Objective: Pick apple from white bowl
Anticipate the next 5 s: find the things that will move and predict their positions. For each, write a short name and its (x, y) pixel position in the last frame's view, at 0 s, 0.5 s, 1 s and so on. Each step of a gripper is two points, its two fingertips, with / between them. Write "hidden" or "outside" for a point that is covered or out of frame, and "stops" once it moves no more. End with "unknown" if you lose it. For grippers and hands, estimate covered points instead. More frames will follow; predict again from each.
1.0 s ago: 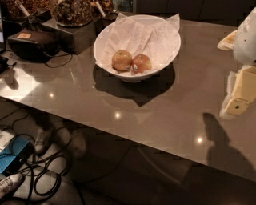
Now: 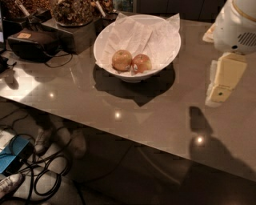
robot gripper with yellow fingers: (212, 105)/(204, 39) (210, 101)/(203, 36) (200, 92)/(198, 32) (190, 76)/(191, 20) (183, 69)/(186, 15) (167, 60)/(173, 11) (150, 53)/(160, 9) (143, 53)/(152, 11) (138, 55)/(147, 15) (137, 60)/(145, 22) (137, 64)/(144, 28)

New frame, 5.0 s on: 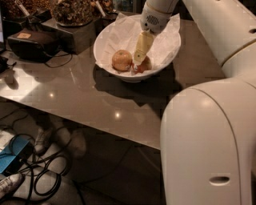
red apple with sticker: (142, 64) (142, 64) (142, 64) (142, 64) (142, 64) (141, 65) (142, 64) (144, 60) (146, 53) (139, 48) (126, 47)
robot gripper with yellow fingers: (137, 64)/(144, 28) (137, 67)/(145, 32) (138, 70)/(145, 36) (138, 73)/(145, 42) (138, 75)/(144, 48) (138, 74)/(142, 59) (139, 73)/(143, 60) (141, 71)/(144, 56) (144, 67)/(146, 49) (138, 66)/(139, 43) (128, 69)/(129, 42)

